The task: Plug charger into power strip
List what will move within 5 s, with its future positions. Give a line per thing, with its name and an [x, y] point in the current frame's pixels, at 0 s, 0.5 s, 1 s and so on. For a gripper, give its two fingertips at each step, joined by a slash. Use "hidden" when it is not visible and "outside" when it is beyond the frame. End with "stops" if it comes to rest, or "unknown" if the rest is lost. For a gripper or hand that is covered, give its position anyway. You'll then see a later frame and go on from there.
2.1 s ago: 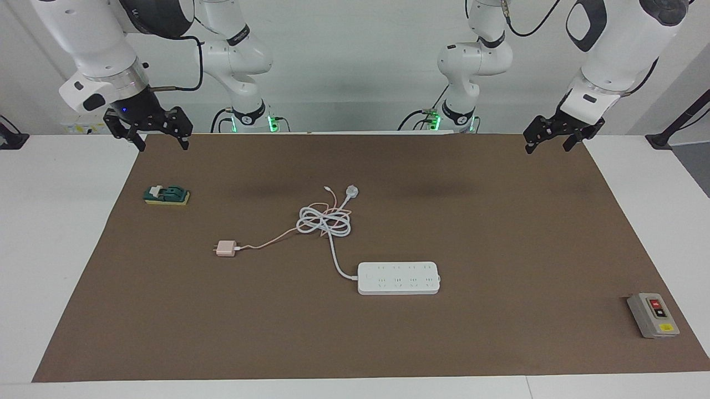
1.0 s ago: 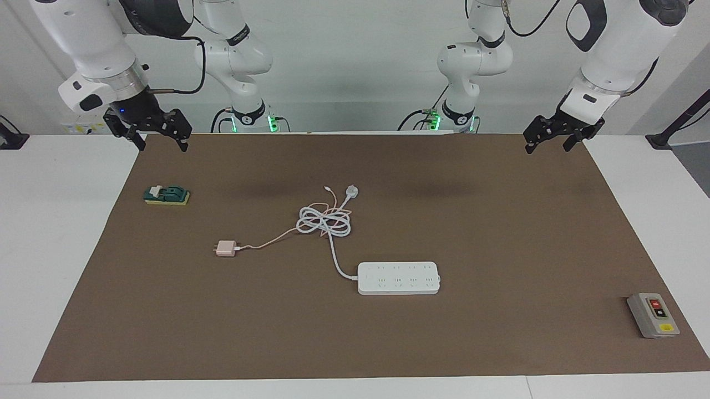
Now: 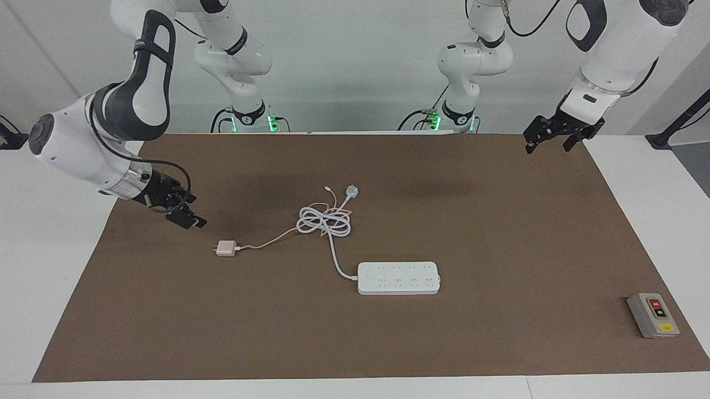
pink charger: [226, 248] [226, 248] [226, 248] [226, 248] [226, 248] [230, 247] [246, 245] [292, 230] [352, 219] [390, 211] [407, 203]
robot's left gripper: [531, 150]/[565, 148] [531, 150]/[565, 148] [531, 150]/[565, 148] [531, 150]/[565, 148] [531, 150]/[565, 148] [531, 150]/[565, 148] [531, 150]/[565, 148] [531, 150]/[565, 148] [533, 149]/[568, 146] [516, 151]/[543, 157] [493, 166]/[503, 183]
robot's right gripper: [193, 201]/[204, 223] [211, 220]/[212, 247] [221, 232]/[220, 260] [226, 235]/[226, 262] [228, 240]/[227, 261] [230, 244]/[229, 257] [247, 240]/[247, 255] [289, 226]/[289, 242] [359, 213]/[359, 229] [395, 206]/[396, 222] [406, 197]/[408, 212]

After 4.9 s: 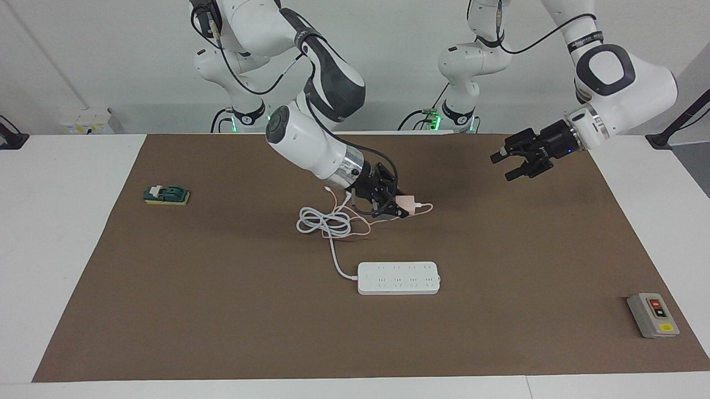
pink charger: [405, 204] [417, 196] [417, 196] [417, 196] [417, 196] [416, 197] [416, 197] [416, 198] [418, 199] [446, 205] [483, 203]
robot's left gripper: [494, 162]/[507, 178] [466, 172]/[463, 192] [461, 193]/[454, 213] [439, 197]/[432, 217] [430, 195]/[424, 216] [428, 188]/[422, 209] [424, 183]/[419, 205] [414, 189]/[411, 203] [411, 194]/[410, 201] [437, 202]/[439, 209] [479, 198]/[484, 202]
robot's right gripper: [404, 199]/[405, 215] [414, 191]/[417, 206] [414, 192]/[417, 206] [413, 192]/[416, 207] [413, 192]/[416, 207] [413, 193]/[416, 207] [413, 192]/[416, 207] [413, 192]/[416, 207] [413, 193]/[416, 208] [410, 184]/[415, 214] [385, 199]/[384, 232]

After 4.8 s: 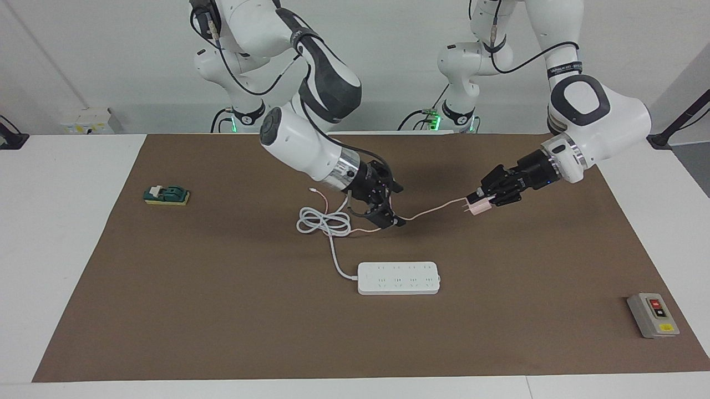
pink charger: [479, 205] [489, 199] [483, 205] [458, 202] [445, 211] [431, 240] [427, 258] stops
robot's left gripper: [470, 201]/[474, 206] [481, 195]/[487, 197] [472, 205]/[480, 204] [450, 204]/[455, 199] [454, 212]/[455, 204] [424, 247]/[422, 237] [428, 266]/[424, 256] stops
robot's right gripper: [401, 191]/[404, 222] [349, 211]/[343, 245] [311, 225]/[307, 256] [277, 230]/[288, 252] [232, 227]/[260, 237] [173, 201]/[212, 197] [152, 165]/[193, 159] [141, 154]/[183, 151] [139, 144]/[181, 142] stops

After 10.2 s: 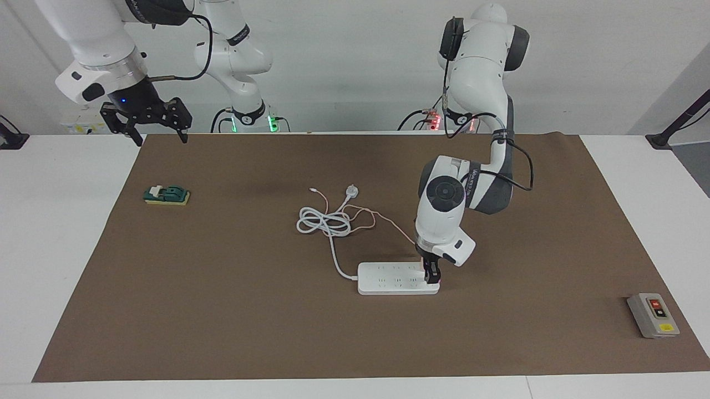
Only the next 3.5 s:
robot's left gripper: [429, 278]/[424, 253] [428, 283]/[423, 253] [444, 256]/[443, 226] [494, 234]/[512, 210] [565, 194]/[595, 181] [563, 161]/[595, 152] [538, 154]/[571, 148] [529, 151]/[563, 146]

